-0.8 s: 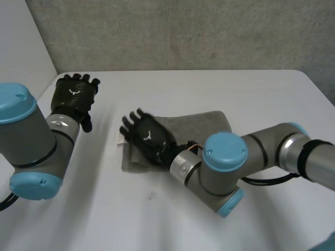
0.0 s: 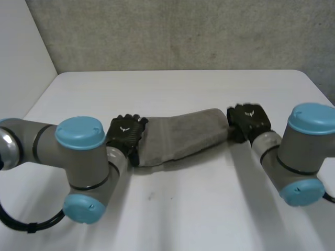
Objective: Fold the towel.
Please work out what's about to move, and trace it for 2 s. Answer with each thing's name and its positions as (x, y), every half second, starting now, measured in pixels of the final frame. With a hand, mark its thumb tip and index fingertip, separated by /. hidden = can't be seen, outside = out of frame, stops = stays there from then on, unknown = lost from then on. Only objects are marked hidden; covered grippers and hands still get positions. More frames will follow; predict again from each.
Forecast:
gray towel: (175, 138) (160, 143) (154, 146) stops
left hand: (135, 164)/(146, 120) (100, 157)/(107, 109) (114, 162)/(119, 116) (109, 125)/(111, 71) (78, 71)/(74, 1)
right hand: (231, 138)/(229, 117) (169, 144)/(153, 105) (164, 157)/(148, 115) (205, 121)/(194, 72) (247, 70)/(239, 9)

